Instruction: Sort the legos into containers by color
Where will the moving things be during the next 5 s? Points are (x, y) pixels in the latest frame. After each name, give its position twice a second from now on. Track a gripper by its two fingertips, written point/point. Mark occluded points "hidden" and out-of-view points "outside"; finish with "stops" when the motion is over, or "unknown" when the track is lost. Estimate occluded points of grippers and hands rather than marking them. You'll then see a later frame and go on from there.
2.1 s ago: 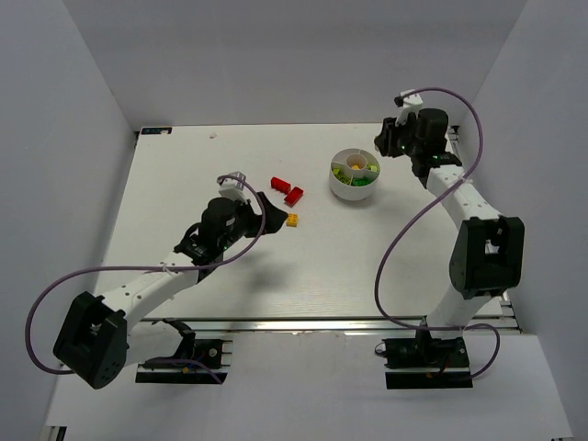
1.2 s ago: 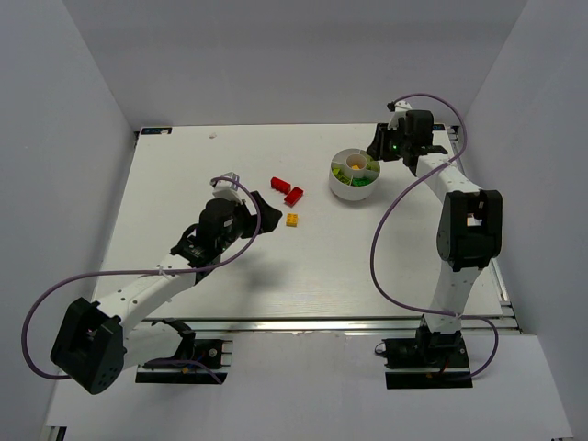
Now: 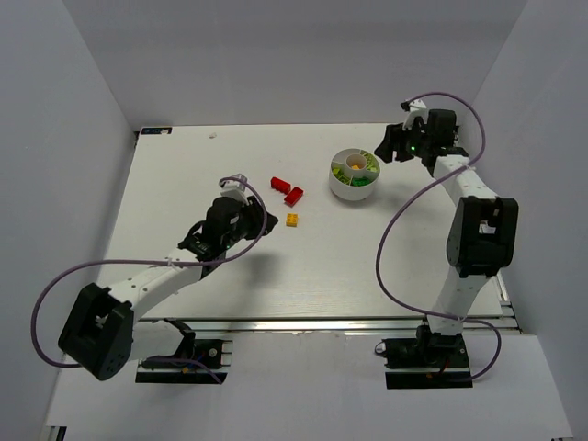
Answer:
yellow lego brick: (292, 220) (292, 220) (292, 220) (292, 220) hidden hidden hidden hidden (356, 162) stops
robot's left gripper: (270, 219)/(277, 218) (272, 210)/(293, 207) (283, 210)/(301, 210) (285, 218)/(297, 218) (300, 208)/(310, 209) (349, 150)/(359, 151) (360, 150)/(369, 151) (357, 150)/(366, 151) (352, 150)/(363, 152) (290, 150)/(301, 148) (261, 186)/(261, 186)
robot's right gripper: (376, 151)/(392, 147) (377, 174)/(386, 162) (374, 188)/(384, 178) (374, 188)/(384, 178) (375, 186)/(384, 179) (390, 169)/(390, 169) (393, 168)/(393, 168) (393, 168)/(393, 168) (389, 173)/(391, 172) (370, 206)/(372, 192) (341, 198)/(343, 187)

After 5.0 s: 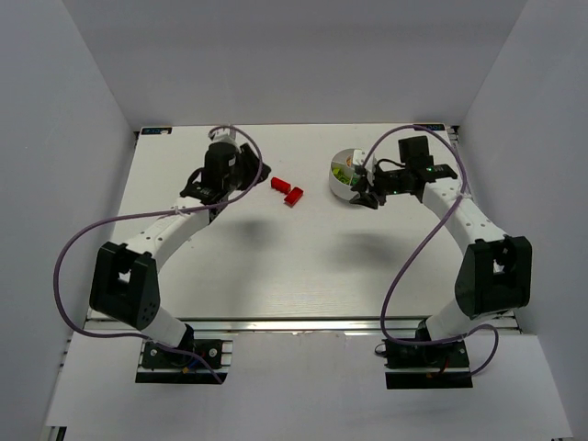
red lego brick: (280, 185) (280, 185) (280, 185) (280, 185) (280, 185) (280, 185) hidden (280, 185) hidden (311, 203) (311, 204)
robot's left gripper: (258, 172)/(268, 168) (252, 193)/(267, 179) (260, 192)/(273, 177) (228, 190)/(234, 184) (207, 210)/(217, 201) (201, 219)/(211, 208) (199, 220)/(210, 209) (200, 222)/(211, 211) (224, 212)/(235, 201) (268, 196)/(276, 187) (296, 205)/(303, 197)
robot's right gripper: (349, 201)/(351, 190) (330, 187)/(336, 177) (332, 188)/(340, 177) (300, 178)/(309, 167) (283, 195)/(292, 186) (274, 187)/(284, 177) (272, 190)/(282, 179) (274, 184)/(278, 179) (277, 180)/(279, 175) (300, 201)/(300, 194) (304, 204)/(303, 197)

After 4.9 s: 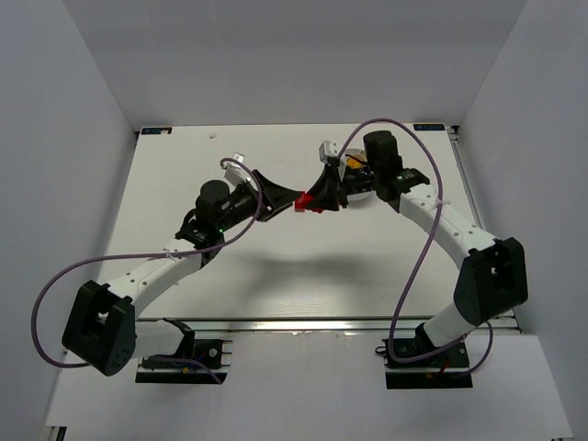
red lego brick: (311, 204) (310, 208) (309, 209) (308, 207) (310, 208) (310, 203) (310, 200) (322, 172) (335, 144) (340, 138) (339, 145)
robot's left gripper: (292, 201)/(299, 193) (299, 203)/(306, 196) (301, 203)/(306, 197) (301, 200)/(305, 196) (305, 200)/(310, 195) (306, 199)/(310, 195) (300, 193)/(305, 188) (314, 164)/(320, 158) (328, 137)/(333, 132) (331, 135)/(337, 129) (330, 144)/(336, 138)
robot's right gripper: (304, 204)/(304, 197) (302, 210)/(301, 202) (300, 209)/(300, 202) (300, 207)/(300, 197) (301, 206)/(305, 184) (307, 206)/(312, 182) (314, 200)/(322, 172) (347, 176)/(347, 176) (362, 176)/(362, 176) stops

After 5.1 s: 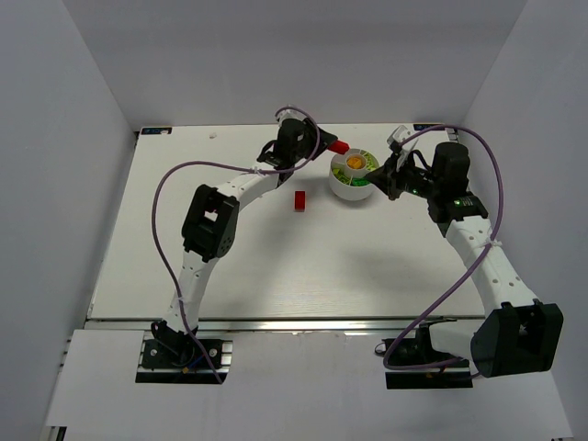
red lego brick: (338, 147) (342, 153) (347, 154) (347, 154) hidden hidden hidden (347, 154) stops
red lego brick: (300, 201) (300, 201) (300, 201) (300, 201) (300, 201) (300, 201) (300, 201) (301, 203) (303, 206) (304, 208) (302, 213)
robot's left gripper: (330, 143)/(336, 138) (329, 149)/(335, 143) (328, 151)/(338, 143) (295, 151)/(298, 149) (208, 204)/(228, 187) (194, 228)/(212, 209) (197, 234)/(215, 215) (222, 227)/(237, 212) (262, 215)/(272, 205) (286, 216)/(296, 208) (294, 214)/(300, 209)
robot's right gripper: (366, 175)/(366, 175) (366, 175)/(366, 175) (366, 175)/(366, 175) (350, 197)/(363, 174) (294, 195)/(310, 183) (293, 195)/(314, 191) (293, 199)/(309, 196) (290, 201)/(297, 197) (297, 206)/(299, 197) (298, 211)/(299, 201) (295, 220)/(295, 210)

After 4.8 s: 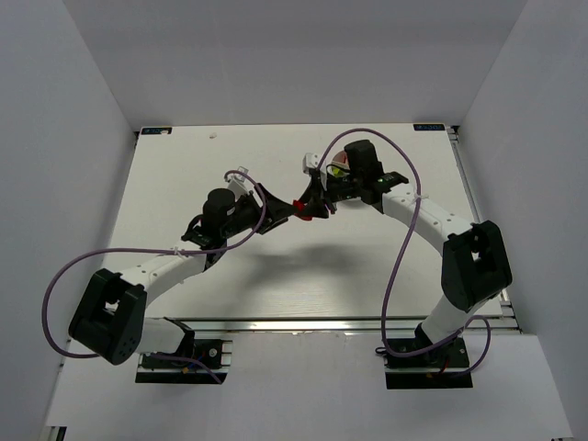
red lego brick: (302, 210) (302, 216) (302, 215) (308, 196) (321, 159) (335, 147) (339, 146) (340, 153) stops
robot's left gripper: (288, 217)/(298, 209) (296, 213)/(299, 210) (298, 212)/(301, 210) (300, 197)/(304, 195) (318, 151)/(323, 150) (332, 141)/(336, 139) (334, 143)/(338, 141) (334, 142)/(343, 139) (316, 145)/(316, 144) (252, 171)/(275, 167) (238, 185)/(261, 180)
robot's right gripper: (296, 214)/(297, 204) (296, 220)/(295, 210) (297, 227)/(298, 201) (327, 196)/(334, 174) (365, 179)/(365, 179) (371, 182)/(371, 182) (372, 184)/(372, 184) (372, 184)/(372, 184) (365, 196)/(382, 175) (368, 187)/(389, 172) (381, 178)/(407, 172)

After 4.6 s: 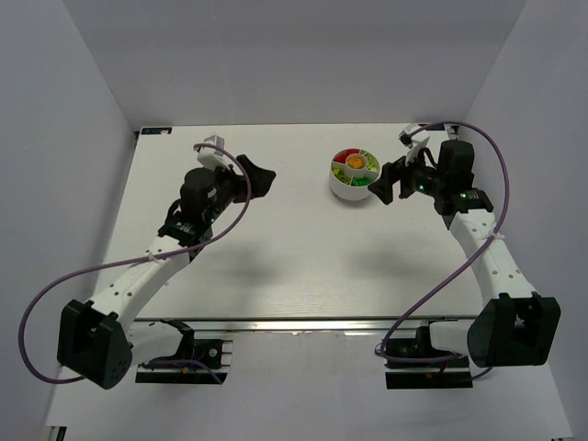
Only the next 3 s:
robot's left gripper: (249, 176)/(272, 172) (237, 186)/(261, 180) (232, 189)/(255, 183) (228, 191)/(252, 184) stops
robot's right gripper: (369, 185)/(390, 171) (383, 177)/(410, 172) (387, 179)/(415, 175) (385, 184)/(412, 180) (383, 189)/(409, 185) (382, 189)/(409, 186) unknown

